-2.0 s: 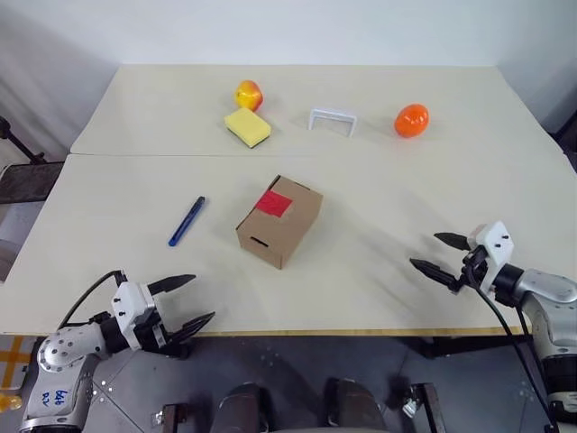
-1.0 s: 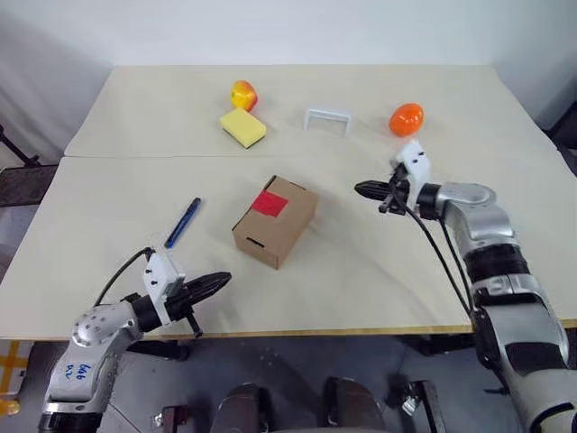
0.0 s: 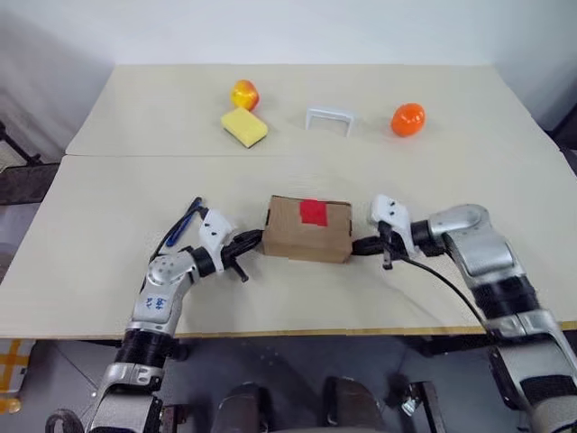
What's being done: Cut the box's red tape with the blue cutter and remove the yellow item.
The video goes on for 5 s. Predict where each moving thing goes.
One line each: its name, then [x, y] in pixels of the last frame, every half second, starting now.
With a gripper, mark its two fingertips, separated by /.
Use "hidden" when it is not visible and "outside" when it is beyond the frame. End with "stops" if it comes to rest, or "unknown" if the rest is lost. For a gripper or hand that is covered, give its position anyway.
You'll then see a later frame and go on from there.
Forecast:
cardboard box with red tape: [307, 229] [333, 247] [343, 251] [341, 252] [342, 252] [344, 252] [346, 252] [342, 251] [337, 250] stops
blue cutter: [184, 222] [193, 217] [195, 216] [191, 217] [193, 215] [196, 214] [199, 214] [197, 217] [193, 220] [201, 243] [212, 273]
left gripper: [263, 232]/[263, 235] [289, 222]/[289, 226] [294, 225]/[295, 227] [213, 171]/[228, 185] [155, 209]/[185, 225] [158, 212]/[186, 231] [179, 208]/[203, 229] [184, 216]/[197, 229] [186, 223]/[191, 230] [194, 246]/[195, 253] [202, 274]/[203, 282]
right gripper: [351, 244]/[351, 249] [354, 287]/[353, 290] [387, 297]/[386, 300] [412, 203]/[404, 220] [391, 203]/[381, 237] [383, 201]/[373, 240] [379, 201]/[369, 241] [377, 195]/[366, 235] [376, 188]/[364, 229] [342, 194]/[334, 234] [282, 241]/[285, 267]

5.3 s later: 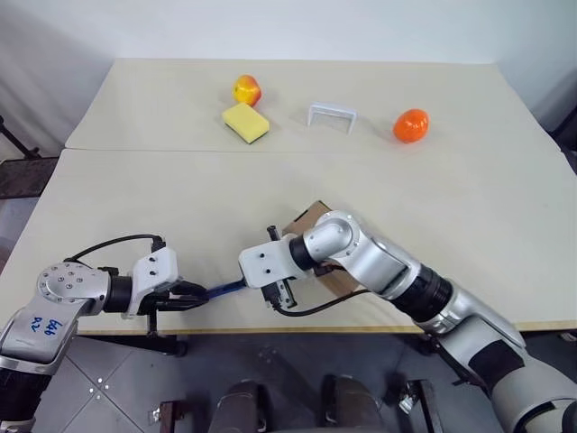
blue cutter: [219, 290] [221, 291] [223, 292] [224, 292] [224, 293] [224, 293] [224, 294] [224, 287] [222, 268] [230, 227] [236, 204]
left gripper: [207, 290]/[208, 300] [210, 291]/[211, 301] [211, 292]/[212, 301] [211, 292]/[212, 301] [212, 293]/[213, 302] [212, 293]/[213, 302] [212, 294]/[213, 302] [212, 287]/[213, 296] [210, 271]/[212, 279] [218, 232]/[221, 240] [227, 207]/[232, 216]
right gripper: [247, 269]/[255, 288] [232, 274]/[241, 293] [238, 275]/[246, 294] [255, 272]/[264, 291] [250, 271]/[259, 291] [249, 274]/[257, 293] [236, 281]/[244, 298] [234, 265]/[239, 280] [248, 217]/[249, 230] [250, 197]/[251, 206] [239, 199]/[242, 206]

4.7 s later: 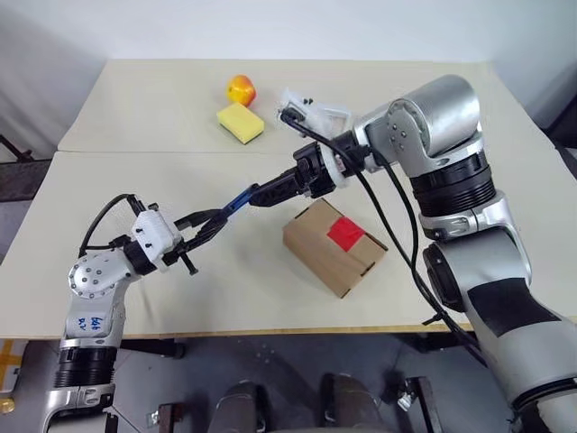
cardboard box with red tape: [334, 247] [334, 247] [334, 247] [334, 247] [338, 248] [343, 248] [345, 248] [345, 248] [345, 248] [346, 248] [351, 248]
blue cutter: [235, 205] [237, 204] [238, 204] [232, 201] [287, 167] [345, 143] [371, 176] [371, 189] [375, 183] [373, 191] [378, 193]
left gripper: [224, 210]/[227, 219] [230, 205]/[235, 214] [230, 206]/[235, 215] [212, 198]/[230, 217] [260, 204]/[274, 222] [310, 209]/[316, 220] [329, 219]/[329, 223] [334, 226]/[334, 230] stops
right gripper: [248, 196]/[250, 203] [234, 201]/[236, 207] [242, 198]/[243, 203] [245, 187]/[248, 192] [303, 157]/[305, 163] [361, 138]/[362, 143] [380, 172]/[381, 178] [376, 188]/[378, 193] [383, 180]/[385, 186] [381, 189]/[382, 194] [386, 190]/[385, 196]

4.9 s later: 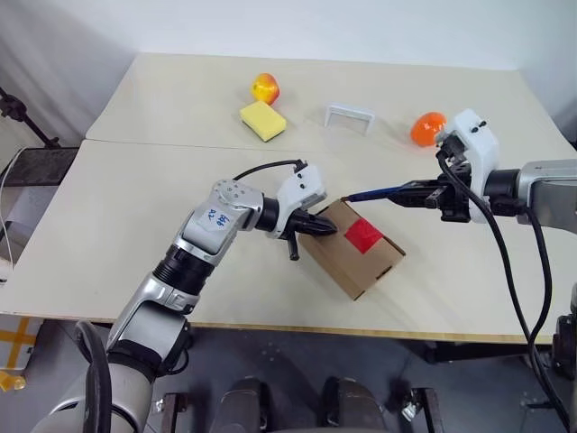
blue cutter: [379, 194] [373, 189] [376, 194] [379, 195] [382, 200] [385, 207] [387, 210] [386, 209] [393, 214] [407, 227] [419, 241]
right gripper: [387, 190]/[386, 197] [382, 187]/[381, 192] [385, 191]/[384, 198] [388, 192]/[387, 198] [393, 198]/[391, 205] [399, 207]/[396, 215] [401, 211]/[398, 219] [397, 210]/[393, 218] [405, 214]/[401, 223] [424, 231]/[419, 240] [439, 248]/[434, 257]

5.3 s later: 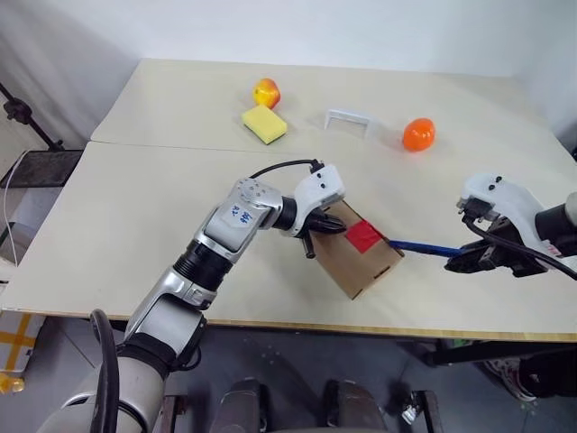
cardboard box with red tape: [354, 249] [353, 248] [352, 248] [352, 249] [354, 249] [338, 247] [310, 248] [302, 251] [302, 251] [306, 253] [309, 254]
blue cutter: [426, 249] [450, 239] [467, 242] [464, 256] stops
left gripper: [347, 226]/[346, 229] [346, 226]/[345, 229] [339, 220]/[339, 224] [318, 229]/[318, 232] [307, 251]/[307, 254] [305, 238]/[305, 242] [285, 227]/[285, 230] [281, 215]/[281, 218] [301, 216]/[301, 220] [304, 222]/[304, 226] [303, 224]/[303, 228]
right gripper: [449, 258]/[444, 267] [463, 255]/[458, 261] [481, 251]/[471, 256] [452, 224]/[437, 232] [385, 202]/[380, 209] [361, 226]/[358, 230] [351, 233]/[348, 238] [365, 207]/[357, 218] [356, 201]/[336, 226] [359, 221]/[341, 244] [374, 232]/[356, 249]

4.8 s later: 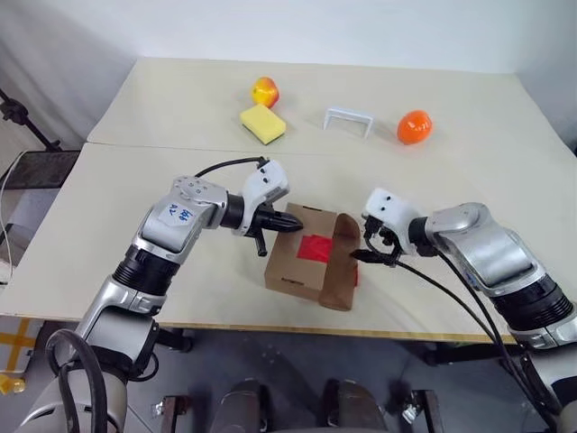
cardboard box with red tape: [309, 254] [308, 254] [309, 254] [304, 254] [309, 252] [324, 235] [337, 225] [332, 225] [329, 226] [325, 222] [334, 253]
blue cutter: [463, 258] [461, 257] [461, 257] [457, 256] [458, 256] [457, 256] [454, 254] [453, 253] [451, 252] [452, 253] [464, 258]
yellow soft toy: hidden hidden hidden hidden hidden hidden hidden hidden hidden [301, 241] [312, 262]
left gripper: [303, 224]/[303, 227] [302, 225]/[302, 228] [304, 226]/[304, 229] [302, 229]/[302, 233] [302, 230]/[302, 234] [303, 220]/[303, 224] [304, 218]/[304, 221] [316, 205]/[316, 209] [322, 200]/[321, 204] [279, 211]/[279, 215] [272, 237]/[271, 241]
right gripper: [363, 235]/[350, 254] [389, 227]/[366, 241] [345, 239]/[342, 242] [329, 242]/[331, 246] [334, 246]/[335, 248] [346, 216]/[347, 219] [350, 194]/[351, 197] [344, 195]/[345, 197] [341, 195]/[342, 198] [363, 184]/[364, 187] [371, 238]/[371, 241]

